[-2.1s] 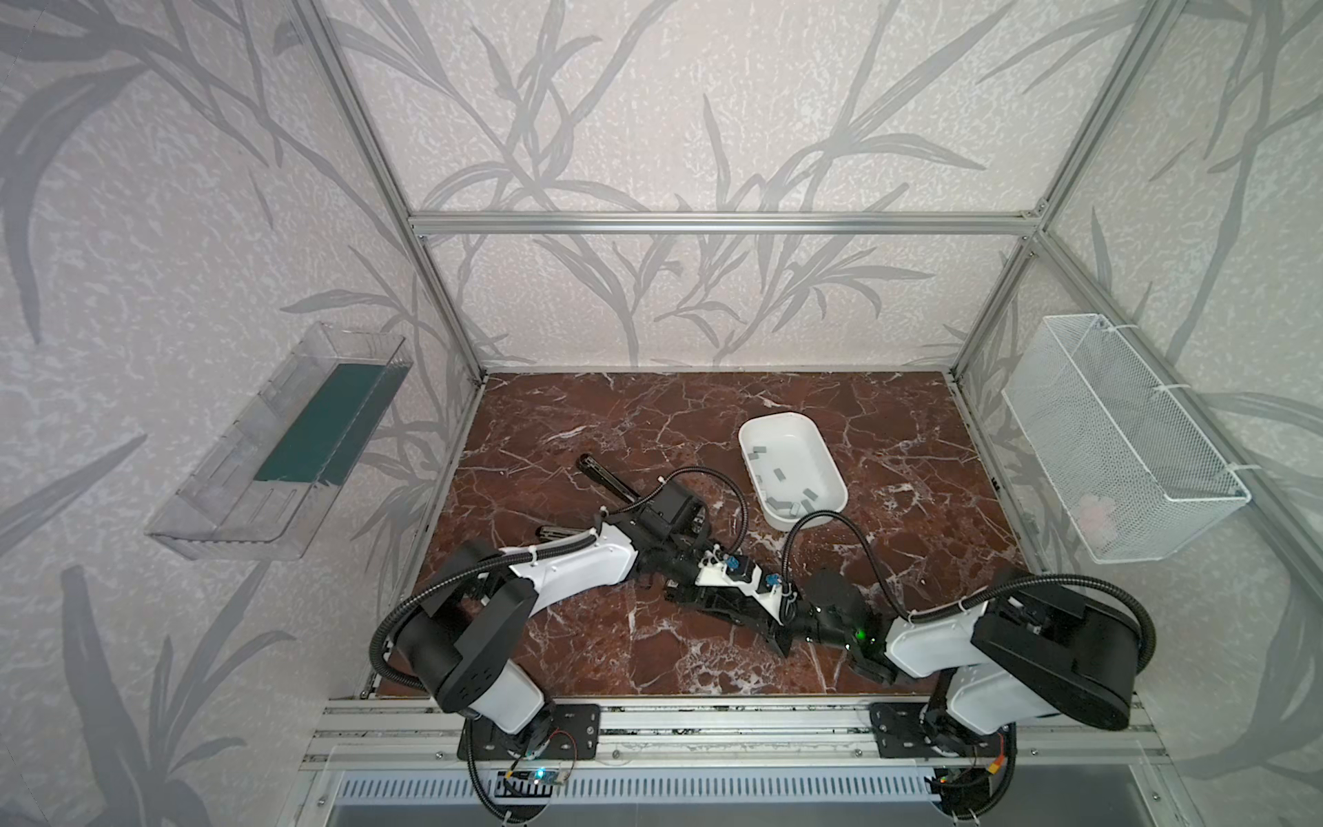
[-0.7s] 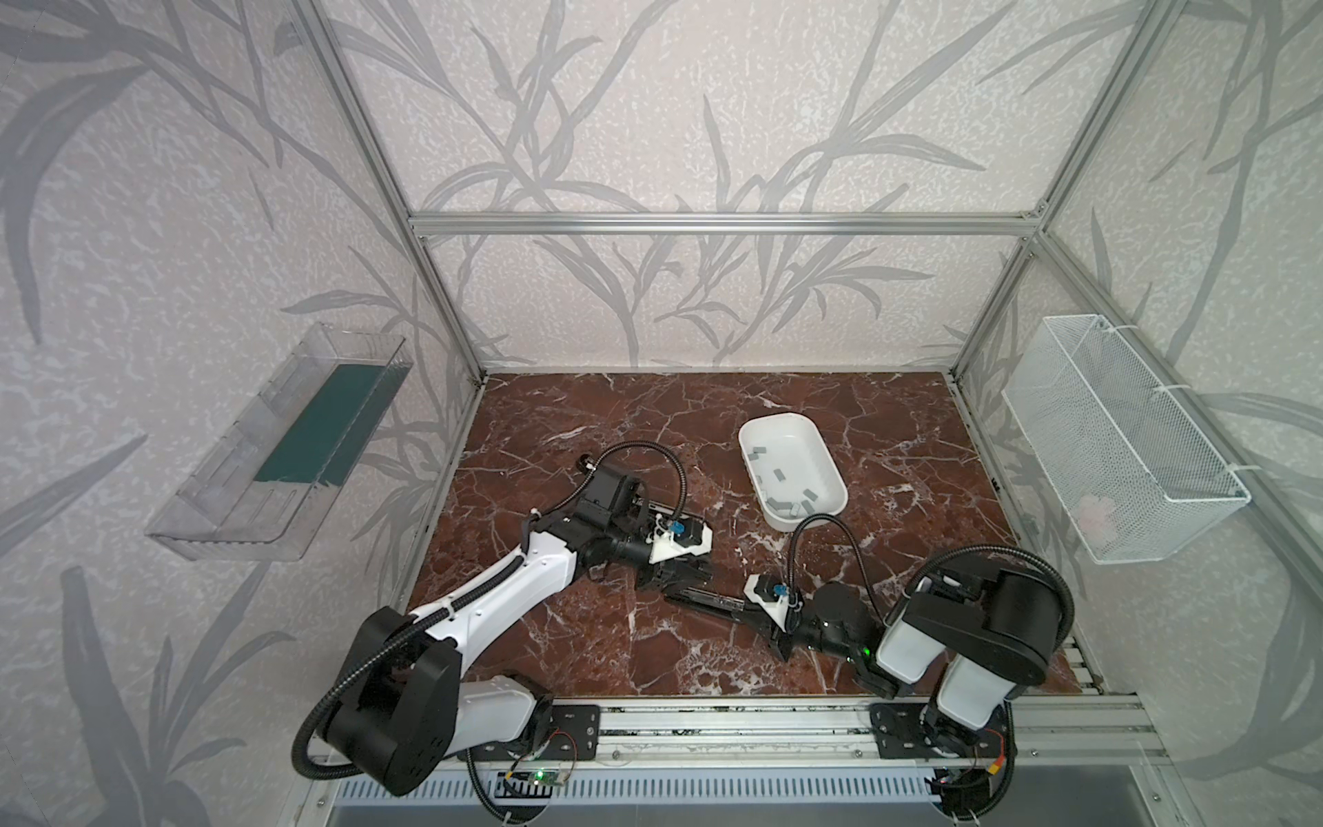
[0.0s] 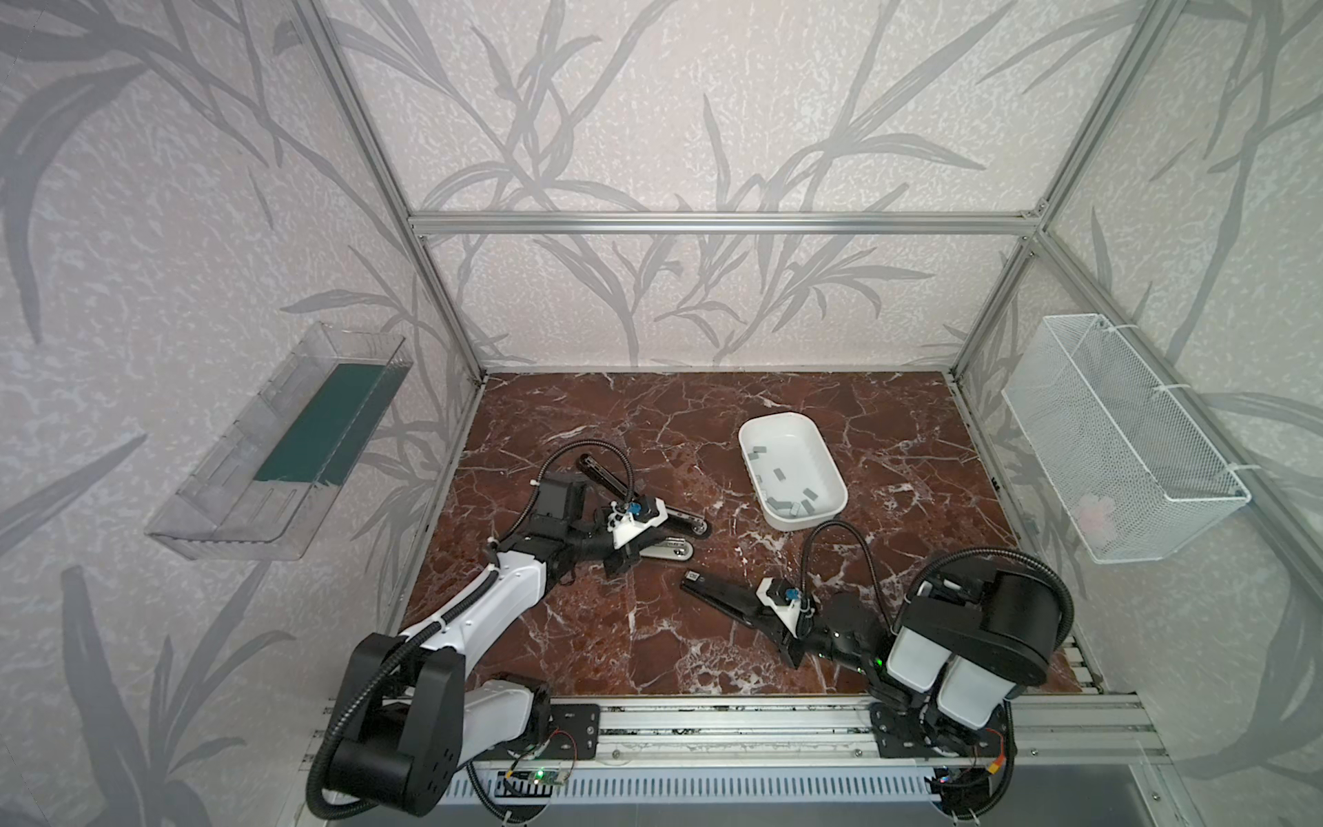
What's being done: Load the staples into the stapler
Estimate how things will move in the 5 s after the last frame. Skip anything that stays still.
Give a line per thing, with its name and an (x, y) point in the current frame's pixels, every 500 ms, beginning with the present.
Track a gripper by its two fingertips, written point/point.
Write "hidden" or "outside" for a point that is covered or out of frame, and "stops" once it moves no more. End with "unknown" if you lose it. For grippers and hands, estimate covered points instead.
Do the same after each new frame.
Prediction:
black stapler: (732, 602) (732, 598) (734, 594) (734, 592) (734, 588) (736, 586) (735, 588) (721, 591) (706, 591) (687, 600) (677, 600)
robot's left gripper: (666, 538)/(666, 538) (716, 583)/(716, 603) (733, 578)/(735, 600) (743, 577)/(746, 602) (741, 573)/(745, 596) (730, 555)/(738, 578) (713, 520)/(727, 541) (675, 484)/(694, 502) (652, 478)/(671, 493) (626, 483)/(647, 497) (607, 480)/(632, 494)
robot's right gripper: (748, 616)/(752, 610) (744, 614)/(747, 607) (742, 611)/(745, 604) (741, 608)/(745, 602) (740, 604)/(744, 598) (734, 589)/(739, 583) (733, 604)/(738, 598) (731, 610)/(735, 604) (727, 624)/(730, 617) (721, 636)/(724, 629) (714, 622)/(719, 608)

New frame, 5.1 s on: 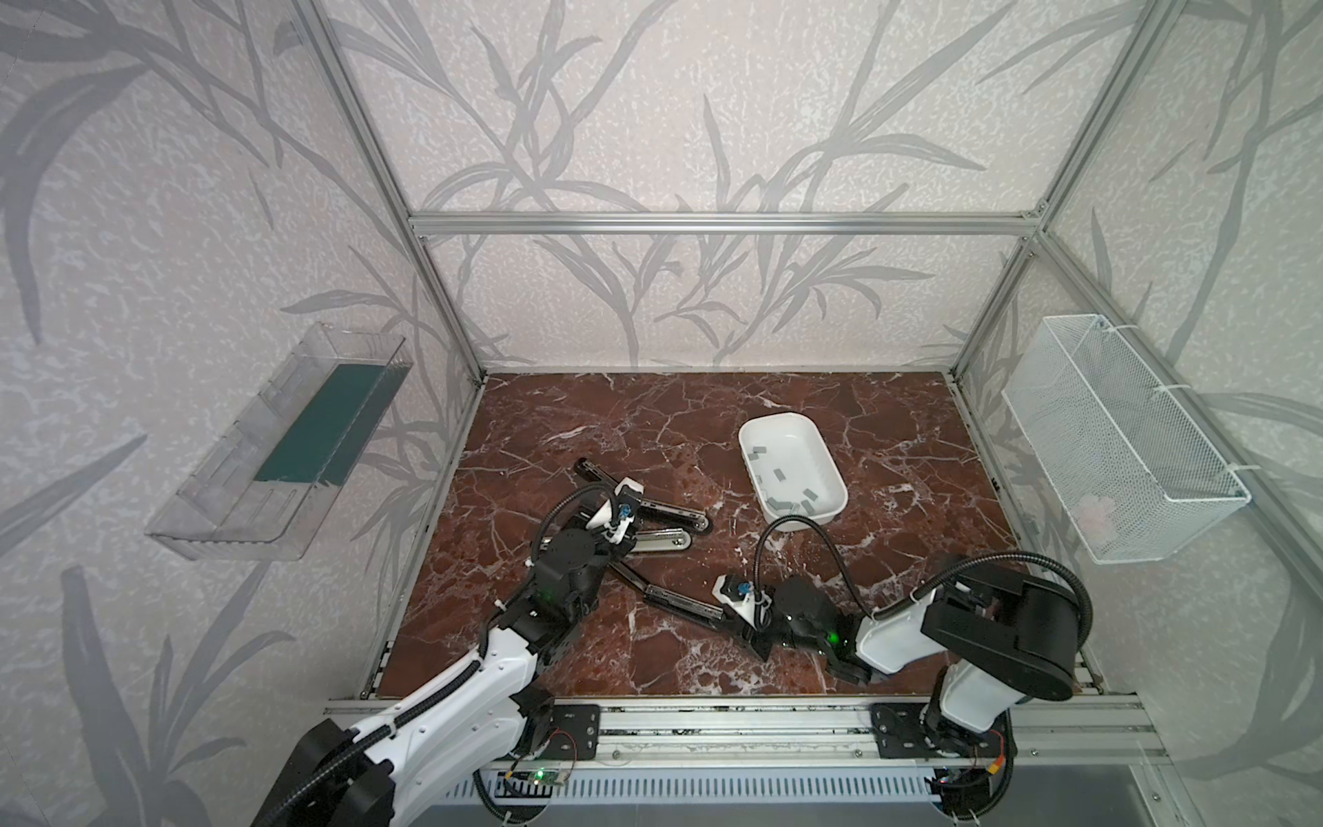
black stapler: (676, 600) (675, 594) (686, 568) (690, 557) stops
white plastic tray: (792, 469) (792, 469) (792, 469) (792, 469) (792, 469) (790, 478) (786, 497) (782, 520) (777, 542) stops
robot's left gripper: (607, 480)/(632, 494) (613, 481)/(639, 497) (616, 482)/(642, 497) (590, 462)/(646, 481) (576, 475)/(633, 487) (578, 482)/(634, 492) (570, 479)/(628, 489) (586, 482)/(641, 494) (591, 477)/(645, 491) (588, 473)/(643, 486) (607, 483)/(651, 487)
robot's right gripper: (714, 621)/(722, 601) (696, 628)/(705, 604) (708, 604)/(720, 591) (719, 583)/(745, 565) (786, 463)/(810, 461) (775, 505)/(793, 502) (764, 576)/(784, 569) (770, 548)/(790, 544) (752, 533)/(768, 529) (755, 537)/(764, 534) (760, 539)/(770, 536)

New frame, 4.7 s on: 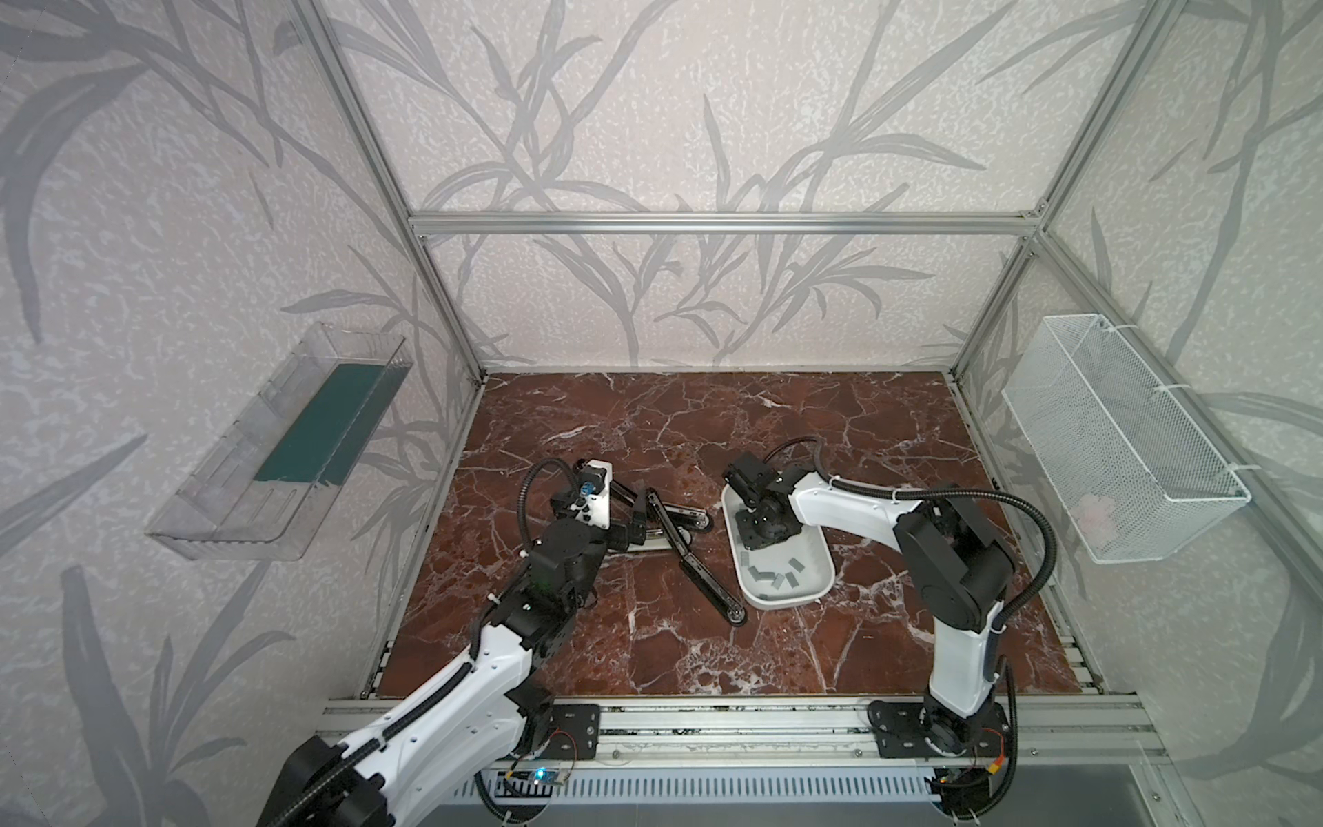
robot's left gripper: (590, 475)/(644, 487) (621, 490)/(660, 494) (660, 501)/(694, 508) (605, 481)/(647, 481) (585, 506)/(629, 504) stops
robot's right gripper: (758, 535)/(764, 534) (762, 543)/(772, 539) (764, 540)/(768, 539) (737, 524)/(741, 522) (711, 567)/(714, 564) (737, 571)/(741, 567) (729, 574)/(732, 570) (722, 597)/(725, 593) stops

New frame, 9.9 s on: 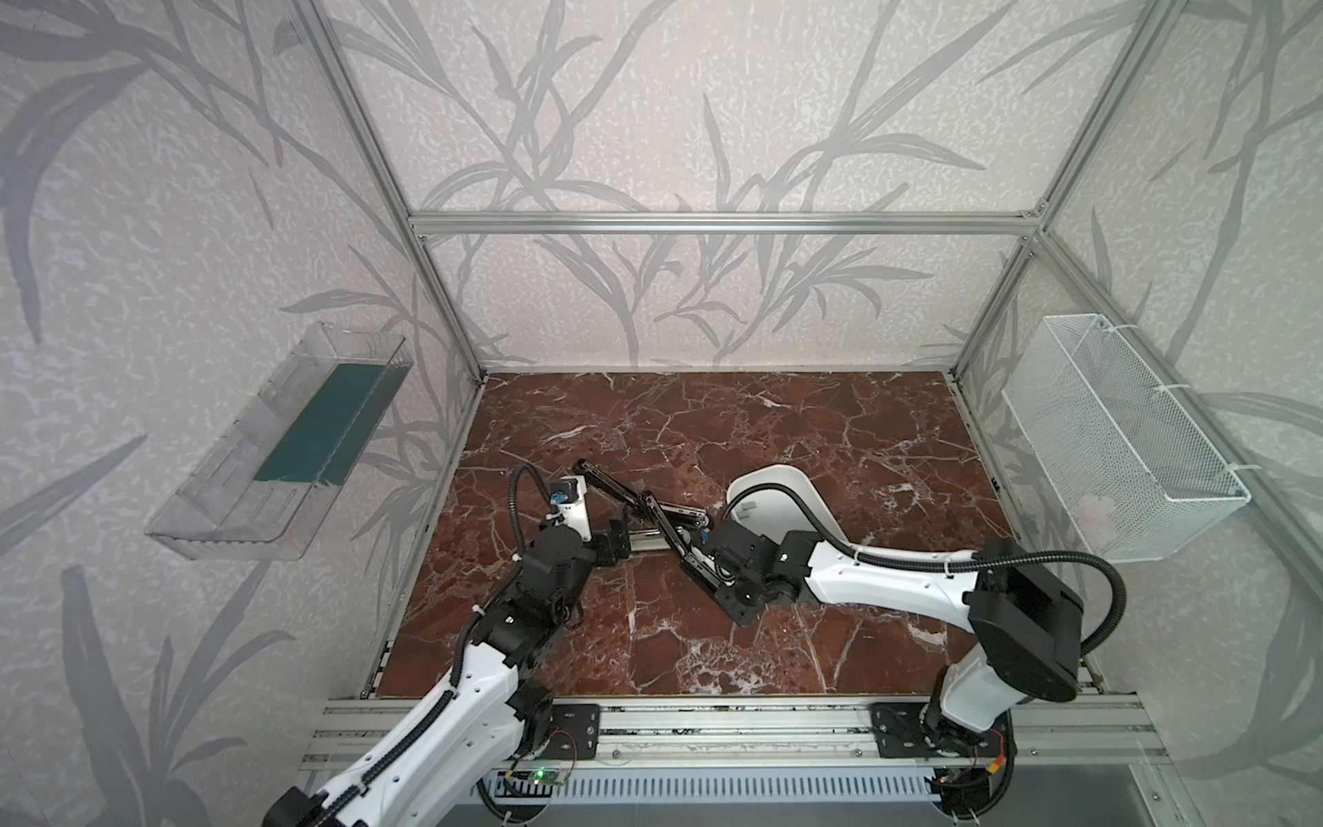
robot's left gripper: (580, 506)/(625, 505) (580, 506)/(625, 505) (580, 506)/(625, 505) (580, 506)/(625, 506) (580, 507)/(625, 506) (580, 507)/(625, 506) (580, 507)/(625, 506) (580, 513)/(621, 509) (597, 530)/(633, 522) (624, 529)/(657, 523) (640, 523)/(674, 518)

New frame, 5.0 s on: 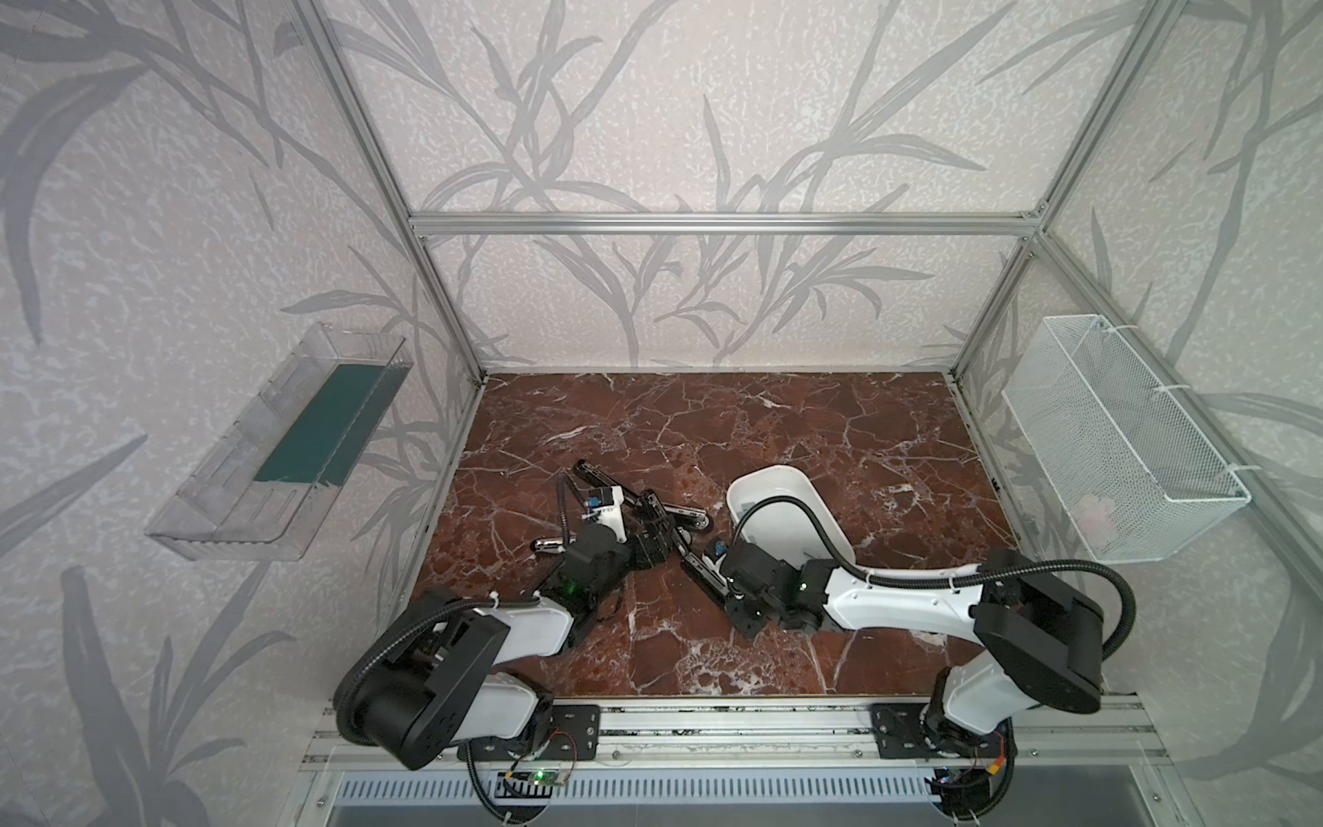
black stapler: (690, 556) (692, 558) (699, 564) (709, 577) (717, 587) (719, 589) (720, 586) (721, 581) (721, 578) stops
robot's left gripper: (640, 523)/(674, 518) (669, 511)/(684, 511) (691, 513)/(700, 517) (704, 530)/(714, 538) (712, 537)/(722, 545) (715, 546)/(731, 562) (718, 548)/(738, 570) (718, 554)/(741, 584) (719, 554)/(744, 585) (714, 553)/(735, 592) (741, 539)/(758, 575)
robot's right gripper: (728, 605)/(734, 599) (726, 605)/(731, 599) (726, 605)/(731, 600) (730, 607)/(739, 598) (746, 609)/(761, 594) (757, 617)/(778, 598) (759, 618)/(780, 600) (756, 624)/(773, 609) (753, 607)/(764, 599) (763, 578)/(775, 573) (781, 571)/(797, 568)

